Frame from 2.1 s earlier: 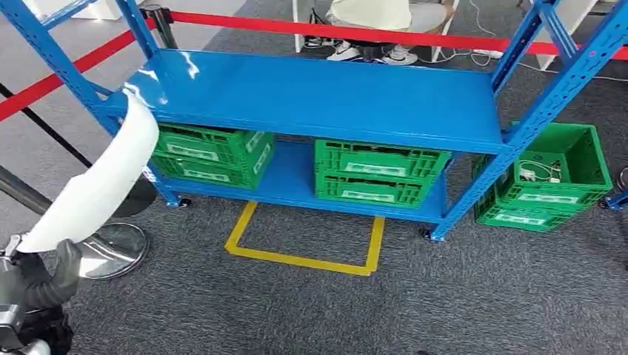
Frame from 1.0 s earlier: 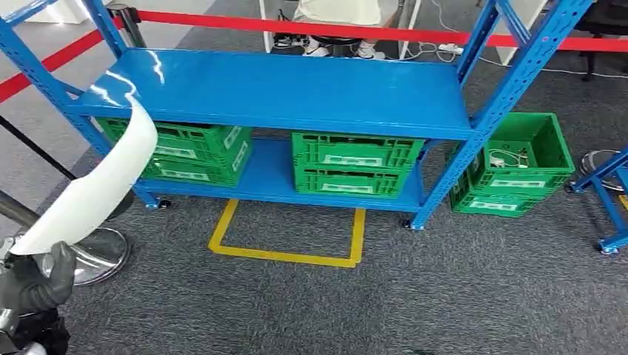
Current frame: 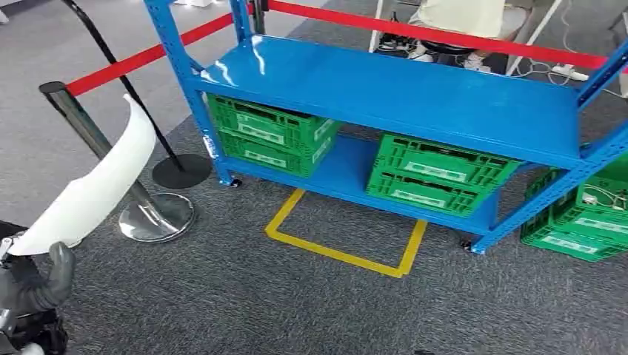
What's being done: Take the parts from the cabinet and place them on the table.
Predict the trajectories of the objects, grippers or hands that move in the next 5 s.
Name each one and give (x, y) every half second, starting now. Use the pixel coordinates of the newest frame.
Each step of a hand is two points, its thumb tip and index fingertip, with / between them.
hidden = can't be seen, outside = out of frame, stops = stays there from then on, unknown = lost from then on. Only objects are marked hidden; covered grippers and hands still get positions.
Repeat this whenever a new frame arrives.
white curved plastic part: (96, 183) (94, 184) (97, 179) (99, 175) (100, 179) (92, 168) (81, 146) (62, 142) (17, 144) (14, 151) (10, 159)
left robot hand: (59, 245)/(10, 241) (57, 247)/(9, 242) (59, 243)/(11, 238) (61, 238)/(13, 233) (63, 242)/(15, 237) (56, 233)/(9, 230) (47, 214)/(1, 211) (33, 218)/(2, 210) (0, 235)/(0, 221) outside outside

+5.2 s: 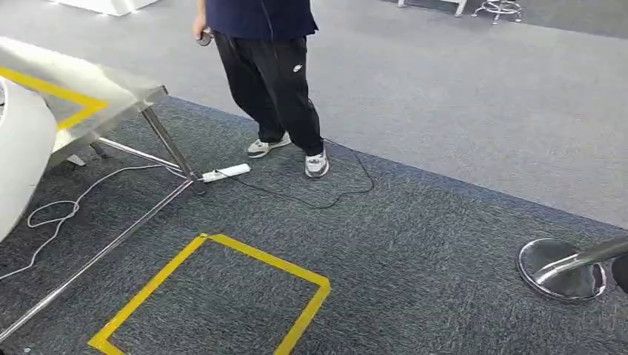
white curved plastic part: (9, 162) (11, 158) (13, 155) (19, 151) (37, 145) (43, 145) (48, 143) (54, 142) (56, 143) (60, 146) (64, 149)
left robot hand: outside outside outside outside (0, 235)/(0, 217) (2, 233)/(0, 215) (5, 230)/(0, 214) (11, 227)/(0, 212) (13, 227)/(0, 213) (16, 228)/(0, 215) (21, 228)/(0, 218)

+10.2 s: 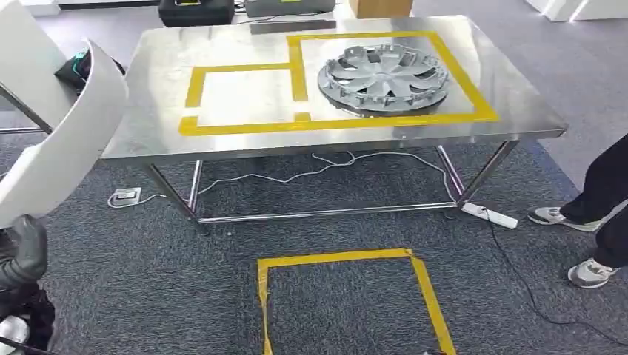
white curved plastic part: (69, 139) (70, 141) (71, 143) (73, 145) (75, 148) (77, 148) (78, 145) (80, 143) (102, 146) (149, 158) (165, 163)
left robot hand: (25, 218)/(0, 211) (25, 220)/(0, 213) (26, 222)/(0, 215) (28, 223)/(0, 217) (31, 224)/(0, 219) (33, 224)/(0, 219) (33, 221)/(0, 217) (33, 218)/(0, 215) (53, 215)/(20, 208) (96, 211)/(64, 198) (114, 213)/(86, 201)

